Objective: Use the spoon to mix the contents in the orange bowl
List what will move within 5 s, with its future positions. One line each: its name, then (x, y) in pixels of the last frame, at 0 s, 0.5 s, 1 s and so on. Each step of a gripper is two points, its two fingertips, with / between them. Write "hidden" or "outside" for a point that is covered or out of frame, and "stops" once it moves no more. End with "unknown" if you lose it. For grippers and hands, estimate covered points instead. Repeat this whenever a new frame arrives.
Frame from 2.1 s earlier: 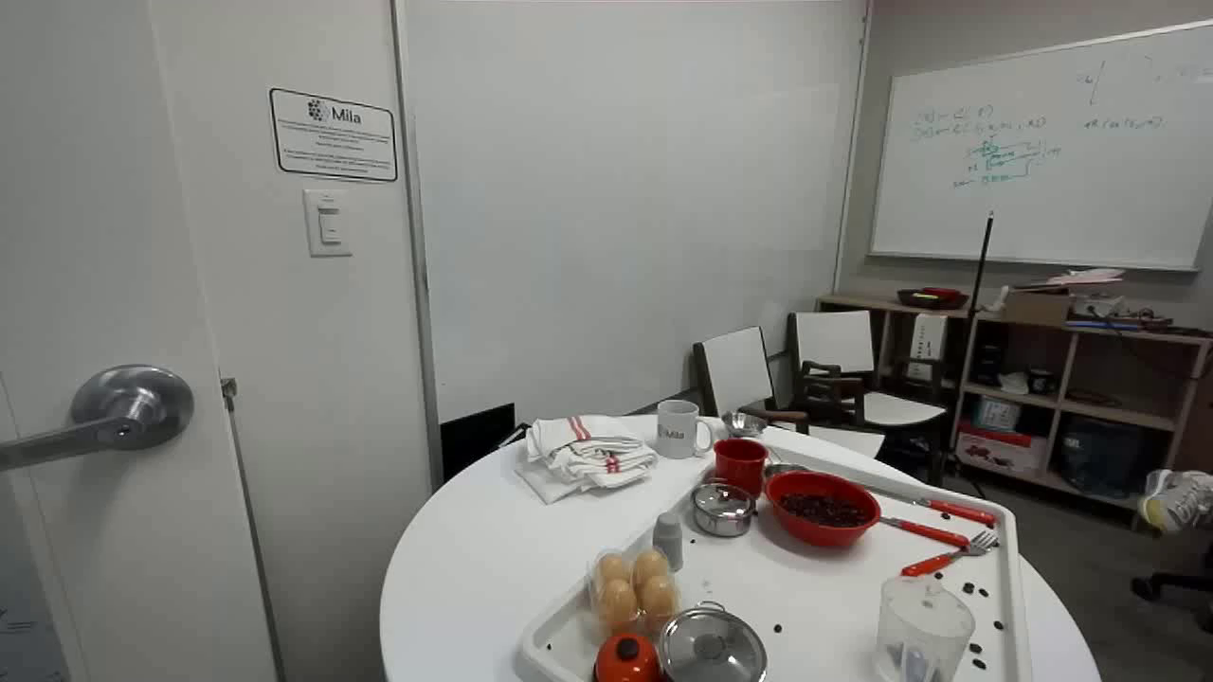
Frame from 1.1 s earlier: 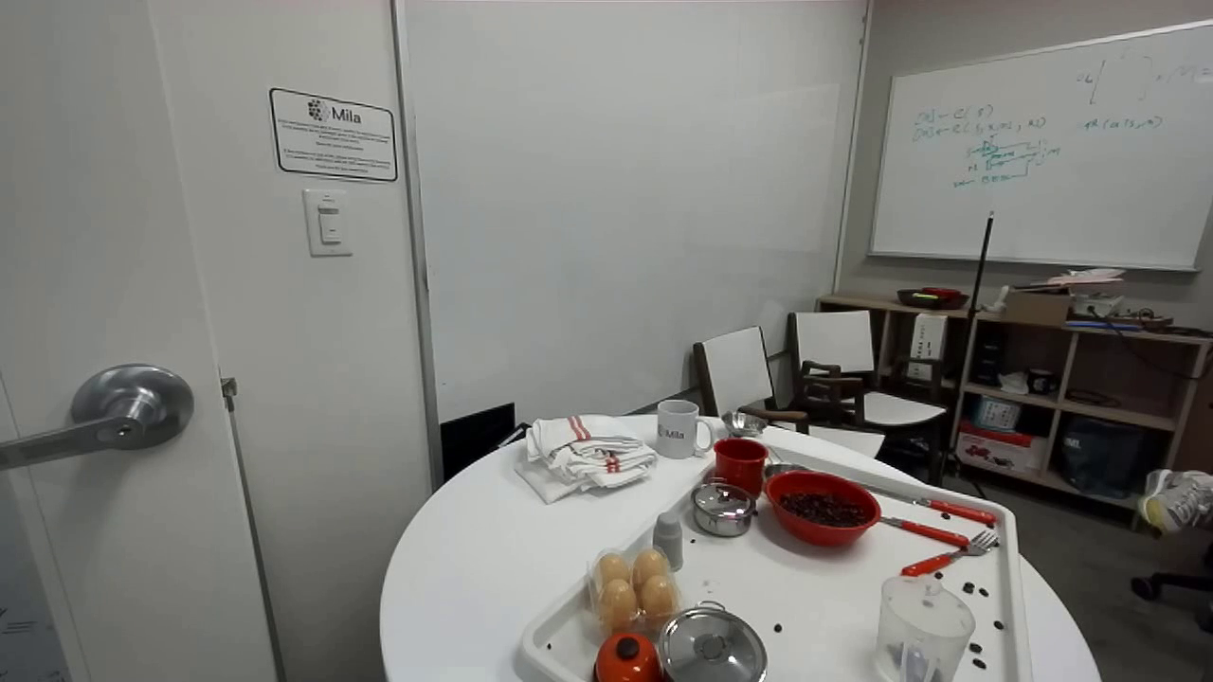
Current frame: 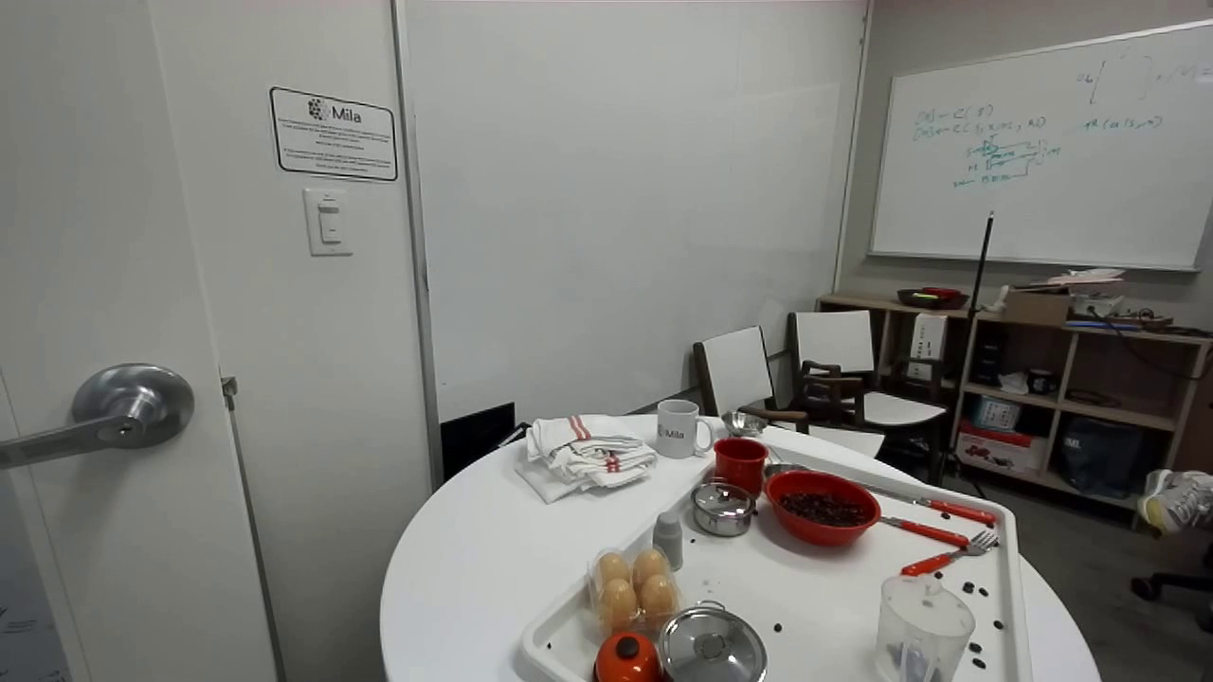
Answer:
gripper: outside (1144, 243)/(1119, 246) (1121, 308)/(1096, 323) (1112, 329)/(1076, 358) (1102, 340)/(1057, 369) (1088, 352)/(1043, 383) (1050, 385)/(1024, 419) (1033, 428)/(1016, 463) (1016, 472)/(1006, 508) (1003, 475)/(996, 508) (967, 458)/(958, 489)

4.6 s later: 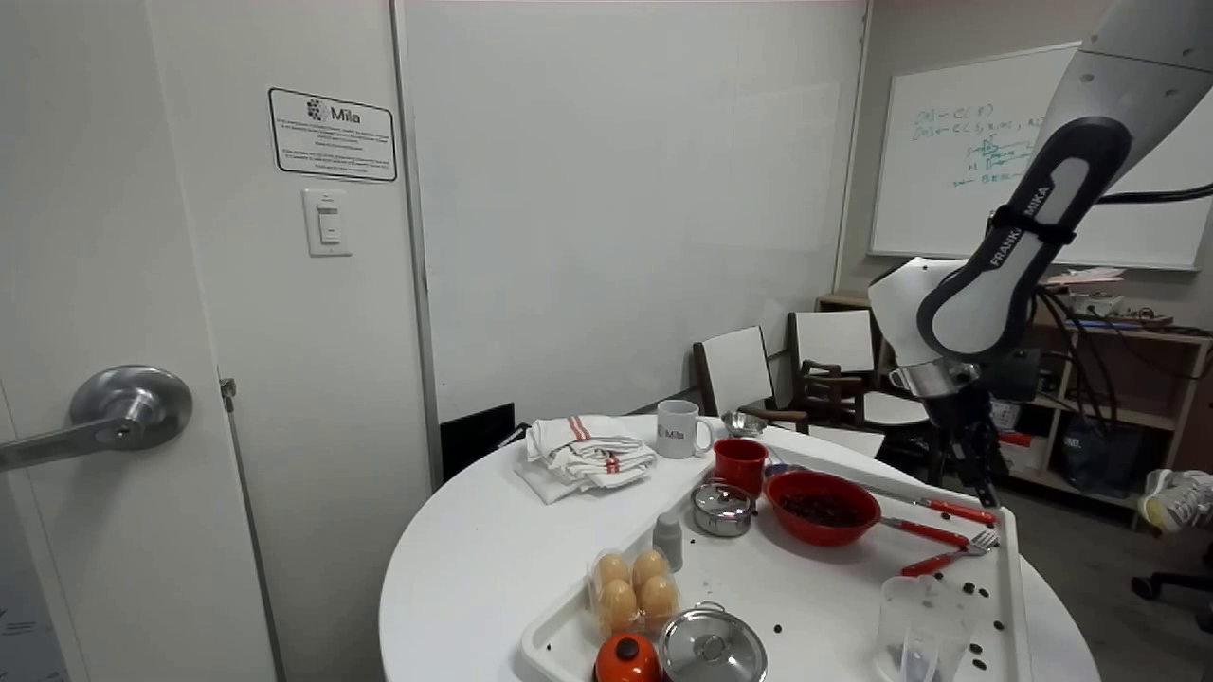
gripper: (1000, 474)/(992, 507) (961, 453)/(951, 484) (974, 462)/(955, 495) (982, 503)/(963, 539) (965, 518)/(955, 548) (947, 522)/(940, 549) (935, 521)/(930, 552) (946, 524)/(943, 556) (958, 541)/(957, 559) (959, 546)/(959, 552) (957, 529)/(956, 535)

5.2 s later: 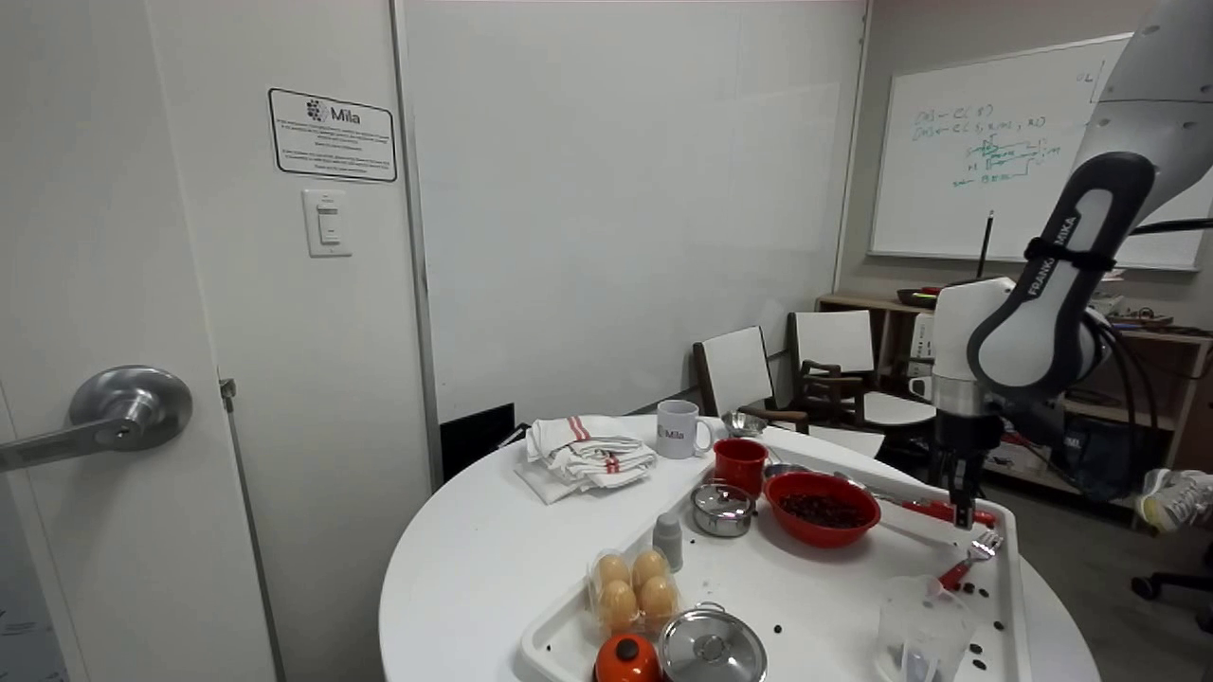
spoon with orange handle: (912, 504) (906, 469) (904, 438) (896, 435) (877, 455) (862, 458) (861, 453) (868, 471) (865, 468) (858, 458) (852, 448)
gripper: (962, 522)/(960, 528) (957, 477)/(952, 483) (972, 439)/(968, 447) (969, 415)/(969, 424) (941, 418)/(945, 428) (912, 412)/(918, 422) (901, 395)/(908, 403) (899, 414)/(907, 422) (888, 428)/(897, 436) (877, 409)/(885, 418) (888, 389)/(894, 397)

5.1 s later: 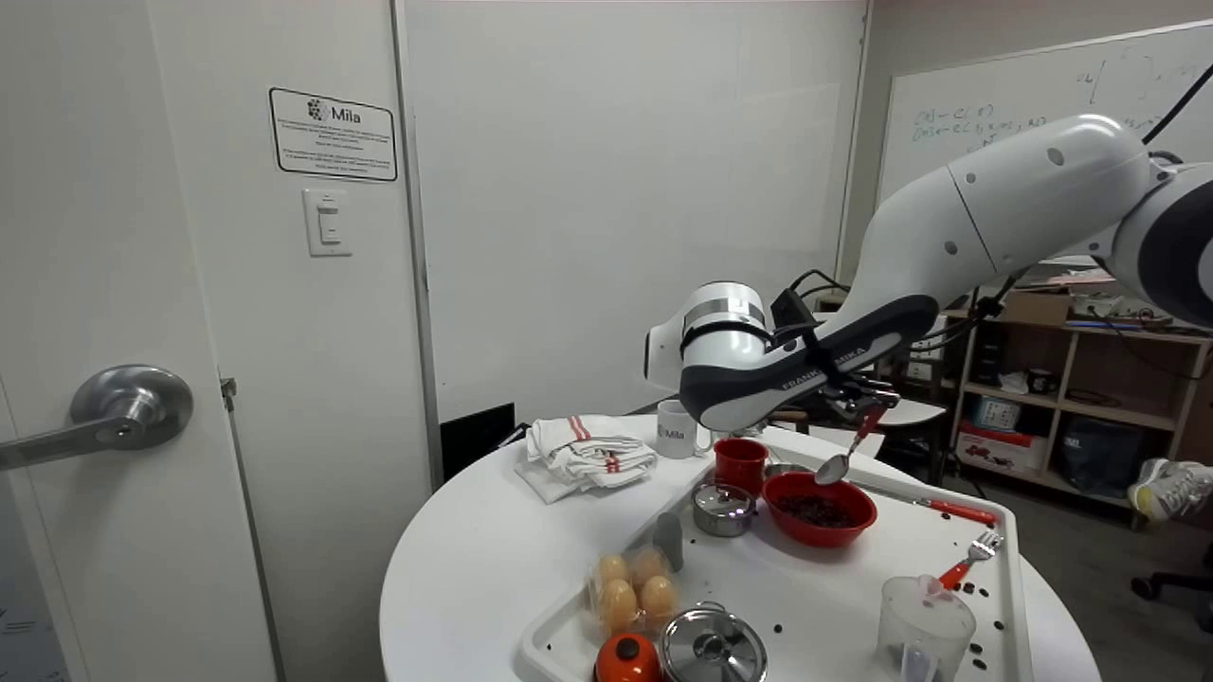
spoon with orange handle: (851, 447) (867, 462) (883, 477) (880, 488) (871, 496) (865, 483) (870, 469) (867, 469) (849, 477) (841, 486) (854, 485)
orange bowl of dark beans: (819, 510) (829, 509) (840, 508) (841, 509) (840, 511) (840, 510) (843, 506) (847, 502) (841, 503) stops
gripper: (890, 389)/(896, 397) (898, 405)/(905, 414) (923, 418)/(929, 427) (923, 426)/(930, 435) (904, 440)/(912, 449) (898, 428)/(905, 437) (914, 409)/(919, 417) (911, 417)/(915, 425) (884, 428)/(890, 436) (879, 439)/(885, 448) (901, 443)/(907, 451)

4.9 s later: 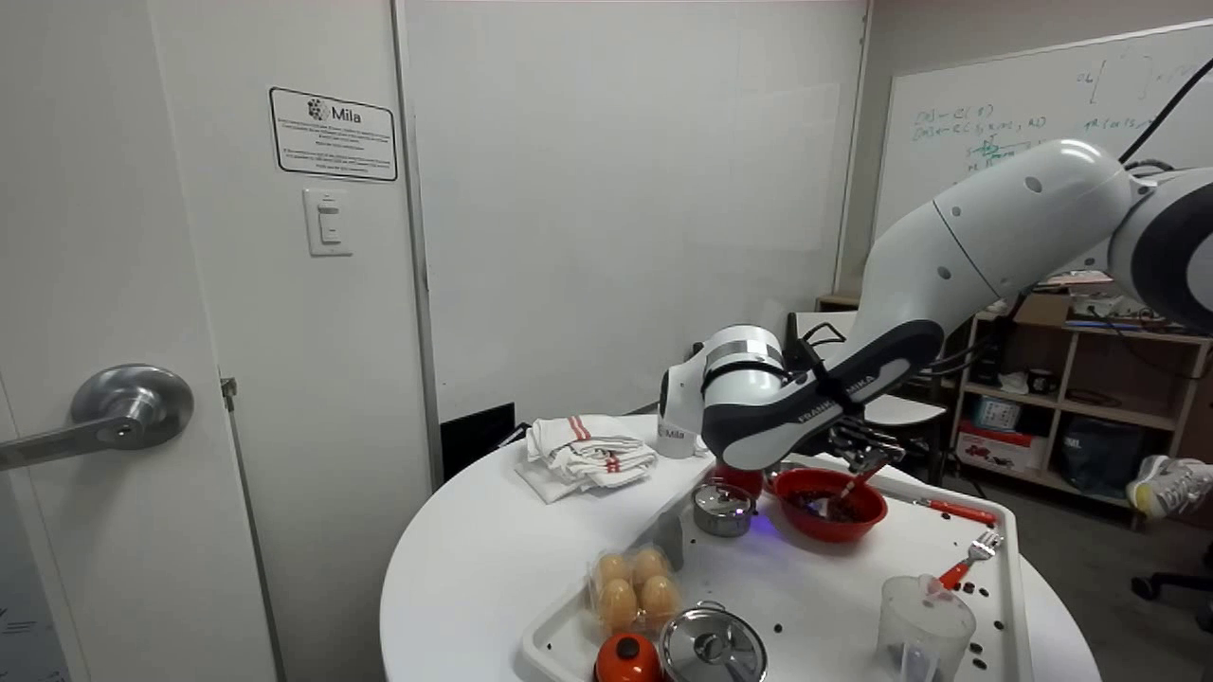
spoon with orange handle: (849, 487) (869, 481) (884, 476) (879, 485) (871, 491) (859, 485) (851, 460) (884, 456) (917, 475) (913, 481) (908, 487)
orange bowl of dark beans: (830, 506) (849, 499) (864, 494) (859, 498) (853, 501) (844, 504) (843, 504) (844, 504) (855, 504) (861, 504) (866, 504)
gripper: (894, 443)/(900, 452) (921, 437)/(926, 446) (938, 435)/(942, 443) (942, 444)/(946, 452) (921, 451)/(926, 460) (910, 444)/(915, 453) (910, 422)/(913, 431) (947, 417)/(950, 427) (986, 433)/(989, 443) (991, 435)/(995, 445) (968, 436)/(974, 446)

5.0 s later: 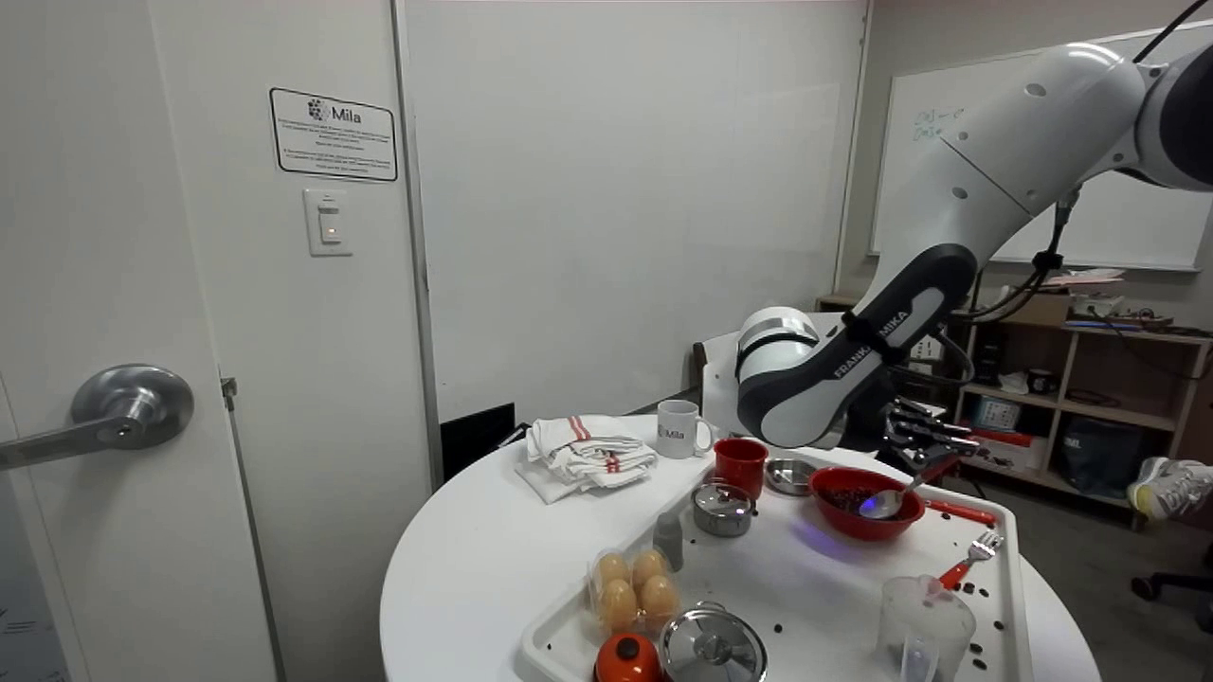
spoon with orange handle: (908, 487) (888, 478) (874, 460) (888, 456) (909, 467) (902, 479) (884, 488) (875, 488) (886, 476) (887, 485) (872, 490)
gripper: (968, 436)/(974, 446) (946, 428)/(952, 438) (930, 410)/(935, 420) (944, 403)/(948, 413) (962, 413)/(967, 422) (955, 435)/(961, 444) (938, 459)/(944, 468) (923, 442)/(928, 451) (943, 430)/(948, 438) (942, 445)/(948, 453) (917, 450)/(924, 458)

